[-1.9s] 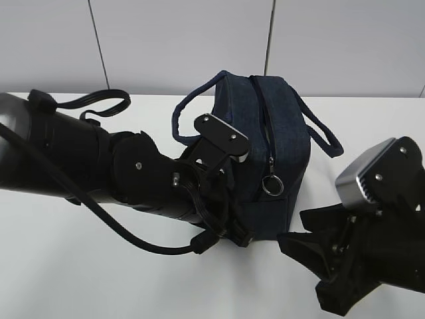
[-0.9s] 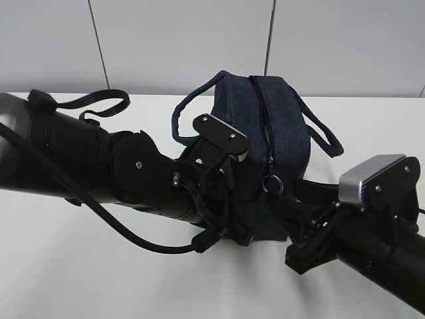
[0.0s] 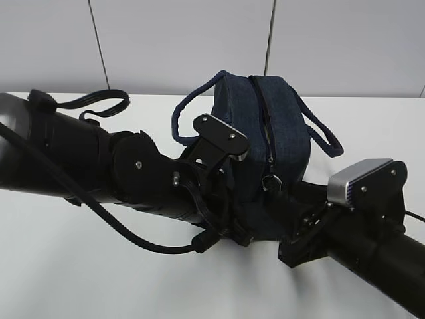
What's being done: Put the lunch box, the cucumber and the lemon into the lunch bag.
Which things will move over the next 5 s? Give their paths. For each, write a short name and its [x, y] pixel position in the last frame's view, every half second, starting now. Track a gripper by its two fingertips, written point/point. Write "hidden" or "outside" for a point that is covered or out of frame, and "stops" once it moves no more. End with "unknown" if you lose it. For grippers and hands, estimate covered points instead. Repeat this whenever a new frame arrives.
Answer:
robot's right gripper: [267, 201]/[288, 191] [261, 186]/[282, 176] [260, 184]/[281, 175] [262, 183]/[278, 176] [260, 185]/[276, 177] [262, 184]/[273, 179] [271, 180]/[271, 180] [280, 175]/[280, 175] [279, 167]/[279, 167] [258, 146]/[258, 146] [260, 128]/[260, 128]

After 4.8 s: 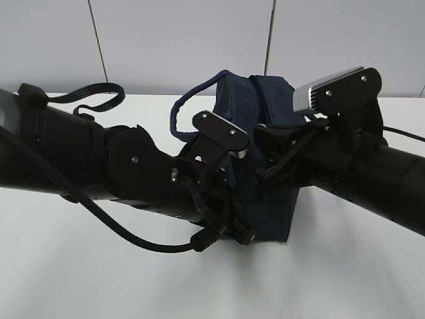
robot's left gripper: [243, 211]/[244, 212] [243, 210]/[244, 211] [249, 207]/[250, 208] [246, 208]/[248, 209] [239, 212]/[241, 213] [239, 214]/[241, 215] [239, 214]/[241, 215] [235, 198]/[252, 210] [238, 136]/[263, 144] [217, 110]/[240, 111] [232, 129]/[254, 128]
robot's right gripper: [258, 138]/[258, 138] [263, 126]/[263, 126] [257, 96]/[257, 96] [264, 95]/[264, 95] [281, 92]/[281, 92] [279, 76]/[279, 76] [270, 56]/[270, 56] [264, 57]/[264, 57] [261, 61]/[261, 61] [259, 56]/[259, 56] [258, 59]/[258, 59]

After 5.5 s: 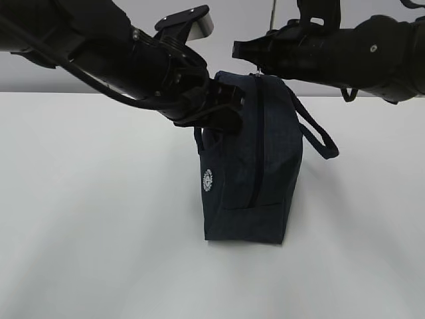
dark blue lunch bag: [251, 157] [248, 159] [246, 162] [244, 168] [243, 173] [243, 174] [244, 173] [242, 173] [239, 173] [235, 174] [211, 166]
robot's left gripper: [231, 127]/[240, 127] [227, 139]/[230, 140] [233, 157]/[235, 158] [223, 160]/[225, 161] [215, 163]/[217, 165] [209, 153]/[228, 165] [199, 71]/[226, 72] [218, 101]/[243, 101] [230, 118]/[234, 118] [232, 119]/[232, 119] [221, 105]/[221, 105]
robot's right gripper: [258, 55]/[258, 55] [257, 56]/[257, 56] [243, 50]/[243, 51] [237, 60]/[237, 60] [250, 76]/[250, 76] [257, 78]/[257, 78] [257, 78]/[257, 78] [257, 79]/[257, 79] [256, 81]/[256, 81] [255, 86]/[255, 86] [253, 100]/[253, 100]

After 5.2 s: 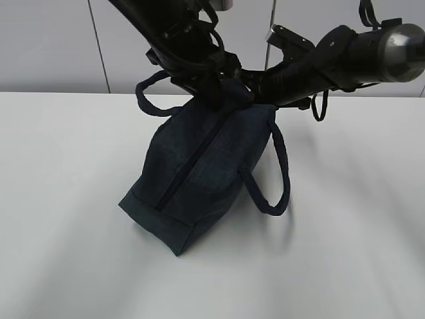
dark blue lunch bag: [202, 163] [199, 160] [200, 162] [201, 160] [201, 161] [191, 164] [186, 165] [182, 164] [177, 163] stops
robot's left gripper: [219, 104]/[219, 104] [217, 103]/[218, 103] [219, 103]/[220, 104] [220, 105]/[221, 105] [220, 107]/[220, 107] [211, 112]/[211, 113] [193, 111]/[194, 112] [183, 111]/[200, 115] [165, 68]/[187, 73] [105, 53]/[131, 60] [7, 51]/[33, 60]
robot's right gripper: [251, 104]/[251, 104] [248, 99]/[248, 99] [247, 104]/[247, 104] [243, 95]/[248, 96] [239, 86]/[256, 92] [254, 66]/[273, 66] [285, 97]/[302, 94] [314, 97]/[332, 92] [333, 82]/[353, 77] [384, 66]/[408, 60] outside

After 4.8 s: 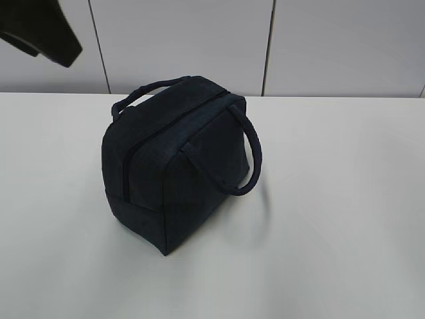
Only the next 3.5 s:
robot's left gripper: [44, 47]/[71, 55] outside outside stops

